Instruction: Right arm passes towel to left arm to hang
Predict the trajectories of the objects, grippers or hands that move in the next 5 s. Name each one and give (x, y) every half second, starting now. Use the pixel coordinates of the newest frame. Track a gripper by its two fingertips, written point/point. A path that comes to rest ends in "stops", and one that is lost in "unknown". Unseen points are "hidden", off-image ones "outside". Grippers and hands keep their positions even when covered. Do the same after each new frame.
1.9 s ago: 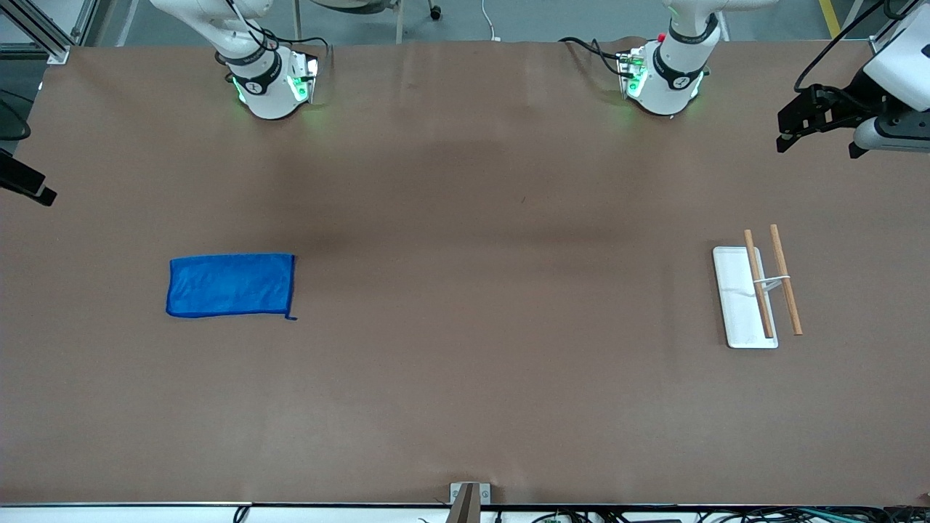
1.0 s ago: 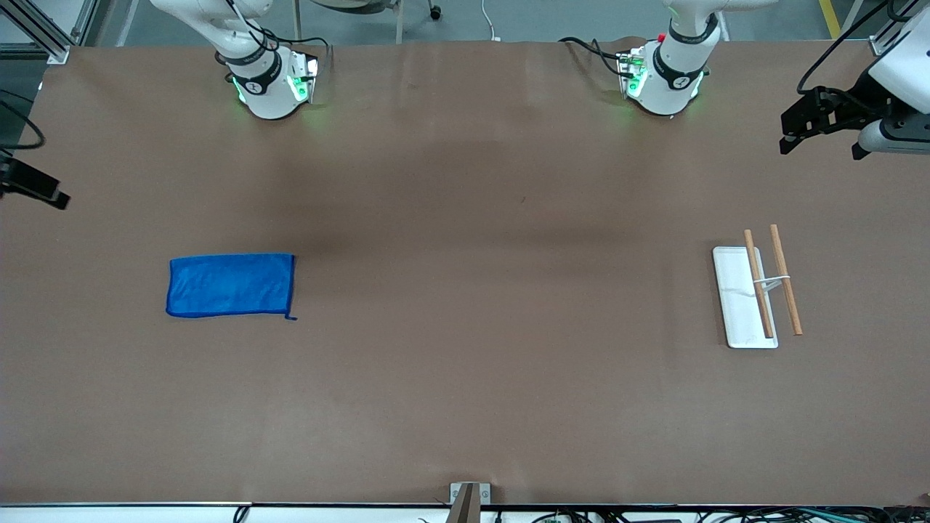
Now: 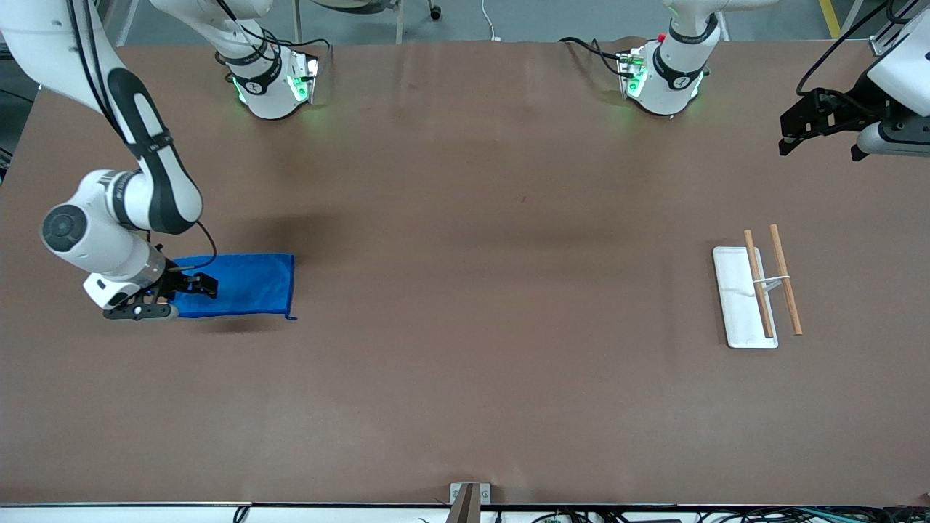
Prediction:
blue towel: (231, 285) (231, 285) (231, 285) (233, 284) (214, 276) (242, 273) (324, 256) (417, 228) (494, 203) (538, 180) (549, 176)
robot's left gripper: (784, 150)/(849, 156) (784, 150)/(850, 156) (784, 152)/(850, 157) (783, 154)/(849, 159) (782, 153)/(847, 159) (782, 153)/(847, 160) (741, 164)/(787, 182) (719, 213)/(728, 244) (672, 213)/(650, 238) (633, 213)/(600, 230) (594, 225)/(560, 233)
robot's right gripper: (172, 296)/(211, 294) (180, 297)/(218, 295) (184, 295)/(217, 295) (200, 294)/(211, 294) (187, 281)/(192, 281) (212, 282)/(218, 281) (320, 262)/(324, 261) (432, 234)/(436, 233) (495, 208)/(498, 208) (536, 186)/(537, 186) (548, 180)/(548, 180)

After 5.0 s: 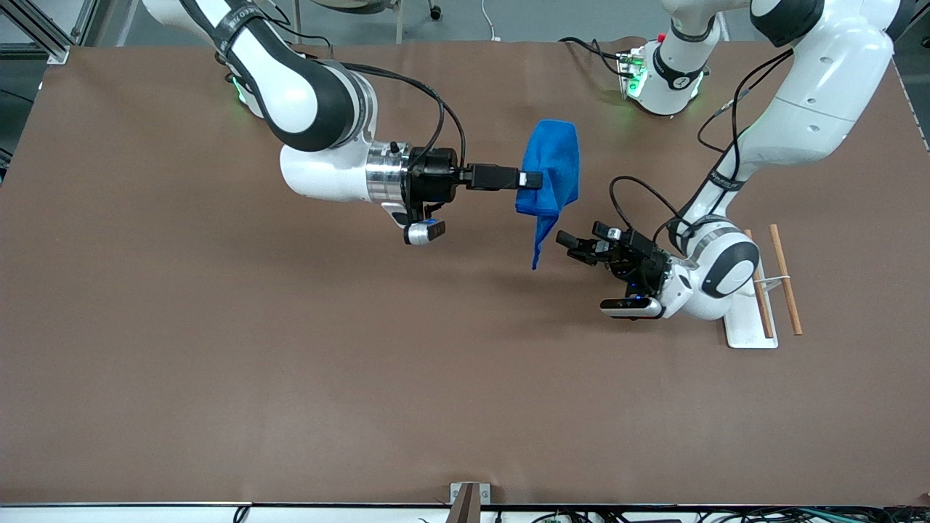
blue towel: (549, 176) (548, 180) (556, 181) (566, 209) (576, 239) (607, 251) (652, 254) (695, 254) (751, 257) (770, 266) (767, 271)
robot's left gripper: (594, 225)/(560, 233) (571, 220)/(538, 226) (562, 212)/(538, 217) (561, 217)/(560, 217) (599, 225)/(598, 225) (635, 241)/(634, 241) (654, 236)/(654, 236) (702, 236)/(703, 236) (754, 243)/(754, 243) (799, 263)/(800, 262) (831, 279)/(832, 278)
robot's right gripper: (548, 180)/(548, 180) (548, 183)/(548, 183) (555, 184)/(555, 184) (552, 188)/(553, 188) (502, 225)/(509, 224) (401, 254)/(422, 256) (214, 286)/(251, 292) (68, 255)/(116, 262) (1, 169)/(61, 176) outside/(47, 182) outside/(52, 191)

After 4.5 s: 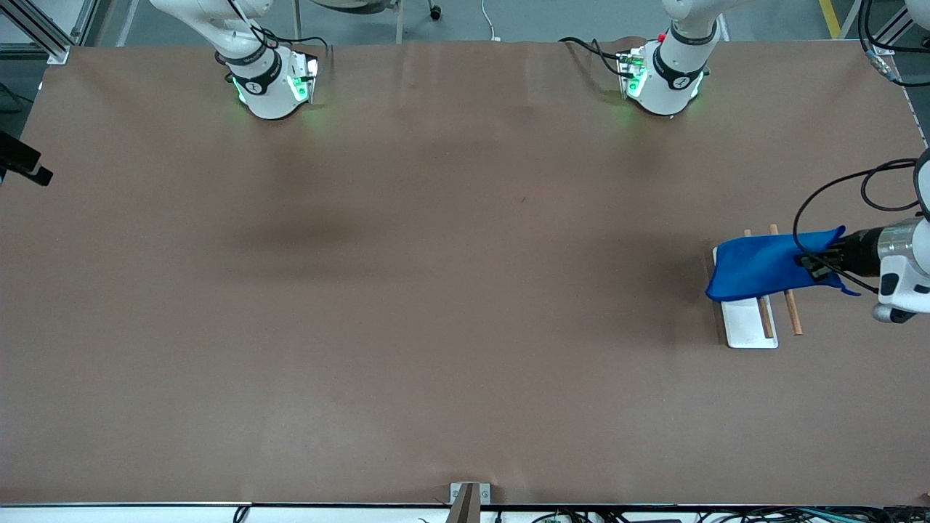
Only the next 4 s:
robot's left gripper: (797, 262)/(798, 261) (830, 279)/(831, 279) (839, 275)/(842, 274) (841, 277)/(862, 265) (865, 292)/(905, 275) (880, 275)/outside (846, 237)/(910, 234) (851, 197)/(921, 192) (810, 182)/(878, 181)

